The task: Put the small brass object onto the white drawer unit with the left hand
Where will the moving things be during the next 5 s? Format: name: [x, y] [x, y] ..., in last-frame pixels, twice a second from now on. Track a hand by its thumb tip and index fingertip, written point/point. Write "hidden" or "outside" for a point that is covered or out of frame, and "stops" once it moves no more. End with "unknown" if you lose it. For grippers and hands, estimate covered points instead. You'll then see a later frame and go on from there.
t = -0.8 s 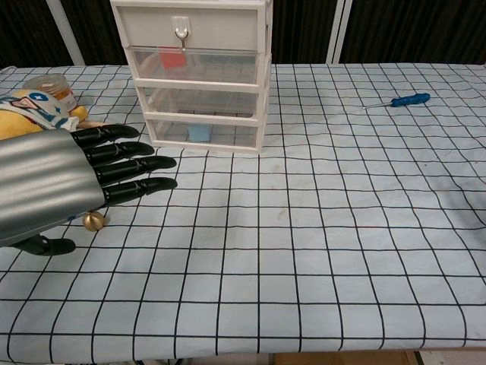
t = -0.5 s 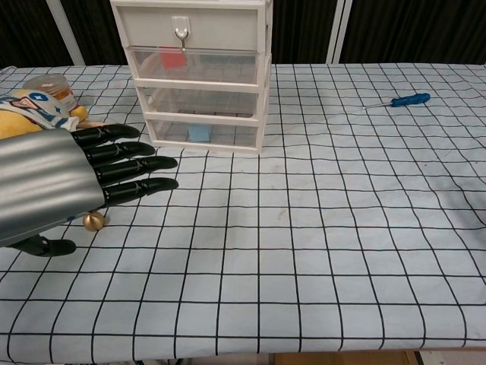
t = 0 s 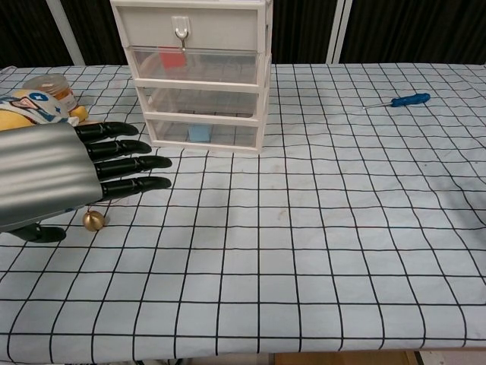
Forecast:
small brass bell with red cord: [93, 221] [93, 221] [93, 221] [93, 221] [93, 221] [93, 221] [92, 221] [96, 204] [110, 133] [135, 71] [156, 45]
left hand: [65, 234]/[170, 183] [68, 230]/[154, 198] [72, 225]/[134, 207] [71, 224]/[121, 210] [70, 225]/[115, 211] [75, 226]/[109, 213] [80, 224]/[104, 216] [85, 206]/[106, 199] [98, 136]/[121, 128] [122, 75]/[146, 64] [144, 50]/[168, 38]

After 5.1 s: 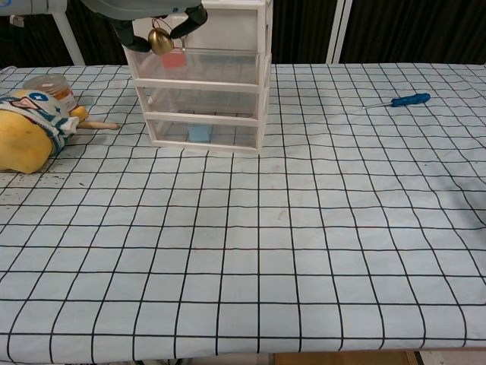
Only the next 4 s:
small brass bell with red cord: [160, 41] [174, 35] [170, 50] [162, 63] [153, 77] [160, 90] [204, 117] [180, 117] [179, 116]
left hand: [149, 47]/[172, 35] [163, 40]/[185, 28] [159, 55]/[181, 45] [150, 67]/[172, 57] [143, 81]/[164, 71] [135, 90]/[165, 77] [119, 101]/[188, 69] [82, 98]/[160, 47] outside

